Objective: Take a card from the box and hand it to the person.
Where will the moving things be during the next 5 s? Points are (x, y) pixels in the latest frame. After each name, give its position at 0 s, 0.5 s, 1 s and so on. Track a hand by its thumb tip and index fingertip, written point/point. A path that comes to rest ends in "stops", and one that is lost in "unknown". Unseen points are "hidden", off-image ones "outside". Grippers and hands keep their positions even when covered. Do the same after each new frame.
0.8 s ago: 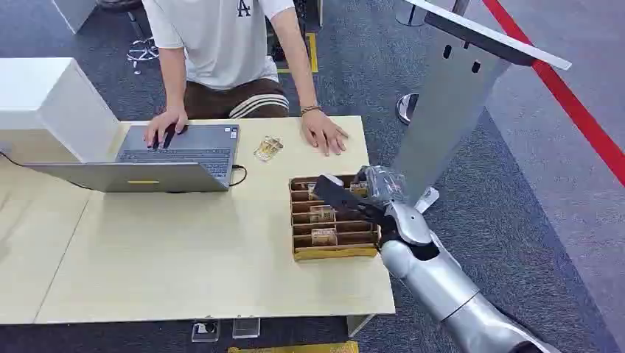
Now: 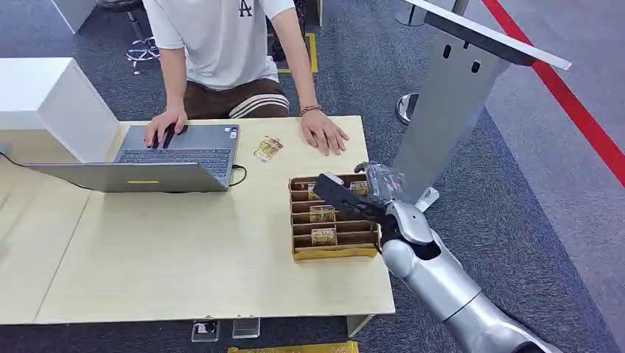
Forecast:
five-fingered robot hand: (356, 191)/(356, 172) (357, 192)/(356, 174) (359, 193)/(358, 176) (363, 193)/(362, 176) (364, 193)/(363, 177) (364, 193)/(362, 176) (364, 193)/(362, 177) (364, 193)/(362, 177) (361, 194)/(359, 181) (358, 195)/(356, 184) (356, 194)/(354, 184)

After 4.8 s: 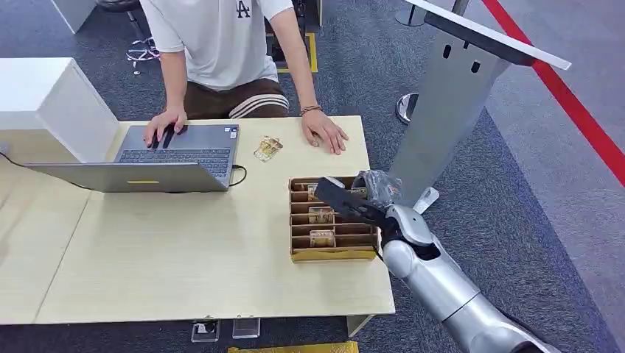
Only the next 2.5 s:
gold card in clear case: (360, 193) (361, 188) (362, 183) (362, 177) (359, 172) (356, 166)
five-fingered robot hand: (356, 196)/(353, 186) (356, 191)/(354, 180) (356, 187)/(354, 174) (354, 182)/(354, 166) (342, 175)/(349, 151) (329, 168)/(345, 136)
human hand on the right: (316, 146)/(332, 153) (324, 152)/(343, 156) (332, 157)/(354, 159) (336, 162)/(361, 161) (328, 164)/(357, 164) (321, 165)/(352, 167)

